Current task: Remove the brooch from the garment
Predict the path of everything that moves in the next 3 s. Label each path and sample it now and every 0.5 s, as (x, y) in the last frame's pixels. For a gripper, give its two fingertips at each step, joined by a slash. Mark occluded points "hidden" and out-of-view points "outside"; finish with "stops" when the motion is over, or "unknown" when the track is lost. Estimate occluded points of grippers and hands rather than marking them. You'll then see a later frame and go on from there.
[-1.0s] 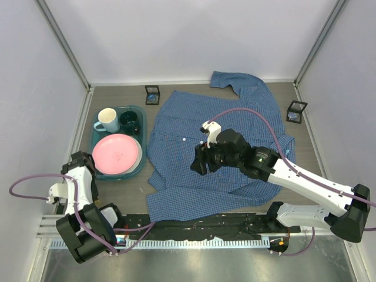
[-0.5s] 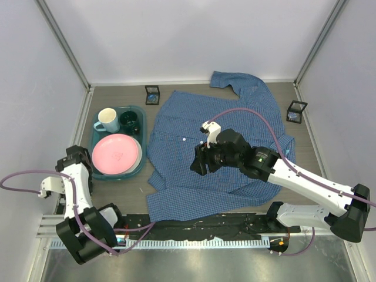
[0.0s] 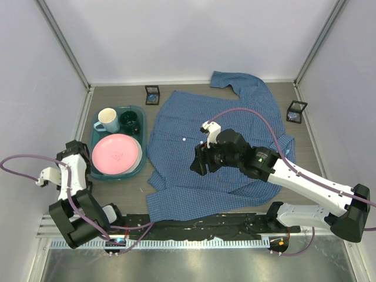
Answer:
robot's left gripper: (77, 197)/(77, 196) (76, 191)/(76, 191) (76, 195)/(76, 194) (76, 195)/(76, 195) (74, 194)/(75, 190) (65, 195)/(67, 177) (106, 135)/(119, 114)
robot's right gripper: (191, 167)/(201, 161) (191, 167)/(201, 160) (190, 166)/(200, 160) (190, 167)/(200, 161) (190, 167)/(200, 161) (189, 168)/(199, 162) (213, 140)/(228, 137)

